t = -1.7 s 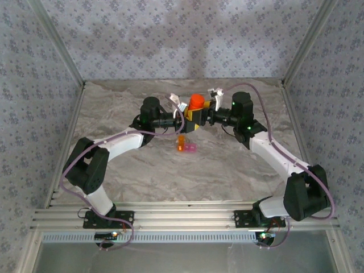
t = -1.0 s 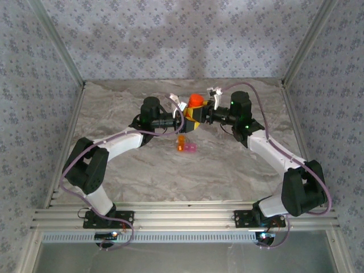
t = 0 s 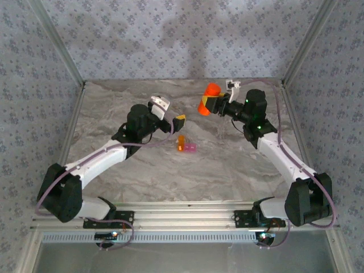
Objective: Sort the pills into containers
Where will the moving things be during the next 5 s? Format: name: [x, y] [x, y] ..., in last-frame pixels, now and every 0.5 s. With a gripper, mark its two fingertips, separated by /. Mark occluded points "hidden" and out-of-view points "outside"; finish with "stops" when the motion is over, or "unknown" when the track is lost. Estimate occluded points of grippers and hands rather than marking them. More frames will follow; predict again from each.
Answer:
orange pill bottle: [209, 99] [210, 100] [212, 101] [212, 100] [211, 101] [209, 101] [207, 99] [205, 97] [202, 98] [199, 99] [197, 100]
robot's left gripper: [167, 104]/[184, 116] [153, 96]/[171, 109] [135, 86]/[156, 93] [146, 76]/[166, 84] [156, 81]/[174, 89] [176, 97]/[187, 107] [183, 101]/[192, 108] [190, 104]/[195, 110] [194, 102]/[196, 108] [195, 105]/[197, 109] [195, 105]/[197, 109]
robot's right gripper: [204, 98]/[210, 96] [205, 99]/[211, 97] [207, 99]/[212, 97] [207, 98]/[213, 96] [206, 99]/[212, 97] [204, 100]/[210, 98] [203, 98]/[207, 97] [200, 95]/[204, 94] [193, 98]/[197, 97] stops

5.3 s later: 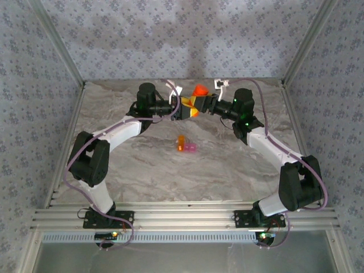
robot's left gripper: [195, 105]/[197, 110] [194, 105]/[196, 110] [194, 105]/[196, 109] [193, 105]/[195, 109] [194, 105]/[196, 110] [195, 106]/[197, 111] [194, 105]/[197, 110] [189, 99]/[192, 106] [193, 103]/[195, 109] [195, 104]/[197, 110] [195, 107]/[195, 107]

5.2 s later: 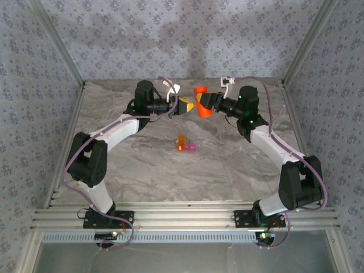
orange pill bottle: [202, 102] [199, 123] [198, 120] [197, 119] [197, 119] [197, 120] [197, 120] [200, 120] [204, 115] [208, 111] [211, 109]
robot's left gripper: [193, 105]/[193, 105] [196, 107]/[196, 107] [193, 105]/[193, 106] [164, 96]/[176, 101] [153, 97]/[167, 99] [153, 97]/[166, 99] [154, 99]/[167, 100] [155, 96]/[167, 96] [161, 90]/[172, 89] [182, 91]/[193, 92] [190, 94]/[201, 97]
robot's right gripper: [197, 95]/[203, 95] [200, 95]/[201, 95] [205, 101]/[209, 102] [195, 95]/[205, 97] [187, 119]/[199, 116] [190, 125]/[202, 121] [192, 129]/[202, 125] [196, 129]/[202, 127] [199, 118]/[206, 117] [203, 122]/[209, 118] [203, 116]/[210, 113]

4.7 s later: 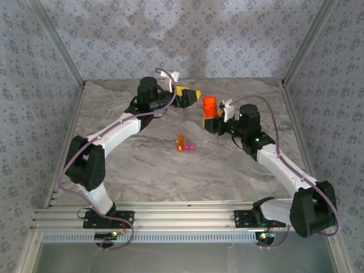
orange pill bottle: [210, 111] [211, 108] [209, 107] [204, 108] [200, 109] [199, 109] [201, 112] [207, 122] [212, 133] [218, 144] [219, 150]
robot's left gripper: [189, 90]/[199, 93] [189, 101]/[200, 104] [191, 99]/[200, 105] [199, 103]/[207, 110] [202, 103]/[206, 107] [203, 102]/[206, 106] [193, 102]/[198, 106] [208, 116]/[214, 121] [217, 136]/[223, 142] [220, 142]/[226, 148] [216, 146]/[225, 155]
robot's right gripper: [203, 119]/[210, 115] [204, 113]/[210, 110] [201, 113]/[207, 111] [195, 115]/[201, 112] [192, 117]/[198, 114] [191, 118]/[199, 113] [205, 122]/[215, 117] [235, 119]/[248, 124] [240, 119]/[253, 124] [237, 120]/[250, 125] [233, 123]/[246, 128]

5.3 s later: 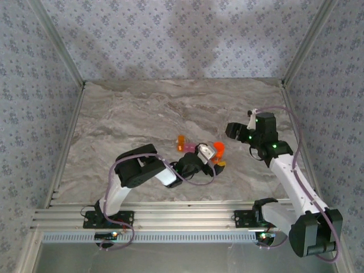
orange pill bottle: [217, 152] [217, 152] [217, 152] [217, 153] [216, 153] [214, 151] [208, 143] [205, 143] [205, 142] [205, 141] [204, 139]
robot's left gripper: [211, 148]/[224, 162] [201, 146]/[215, 159] [190, 140]/[206, 153] [188, 141]/[205, 153] [188, 142]/[204, 154] [191, 143]/[206, 156] [198, 137]/[210, 152] [203, 137]/[211, 149] [205, 140]/[211, 150] [207, 142]/[211, 149] [204, 137]/[209, 144]
robot's right gripper: [228, 127]/[242, 131] [214, 139]/[229, 139] [210, 146]/[226, 145] [211, 149]/[222, 147] [211, 148]/[220, 147] [209, 147]/[219, 145] [204, 138]/[213, 138] [202, 137]/[211, 137] [201, 136]/[210, 136] [201, 135]/[210, 135] [200, 126]/[211, 127]

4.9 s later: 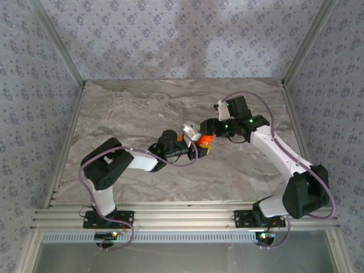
orange pill bottle: [205, 140] [200, 134] [193, 123] [194, 118] [192, 117] [191, 118] [190, 119] [190, 116] [189, 113] stops
robot's left gripper: [205, 139]/[210, 146] [199, 134]/[205, 141] [195, 125]/[199, 131] [195, 121]/[199, 127] [193, 120]/[197, 126] [193, 121]/[196, 127] [190, 121]/[195, 127] [188, 121]/[193, 127] [188, 114]/[193, 120] stops
robot's right gripper: [200, 130]/[211, 131] [200, 114]/[212, 116] [203, 103]/[213, 104] [189, 102]/[197, 100] [189, 104]/[197, 102] [191, 106]/[195, 105] [189, 108]/[195, 107] [188, 106]/[195, 107] [197, 99]/[208, 100] [201, 95]/[207, 96] [191, 97]/[196, 97]

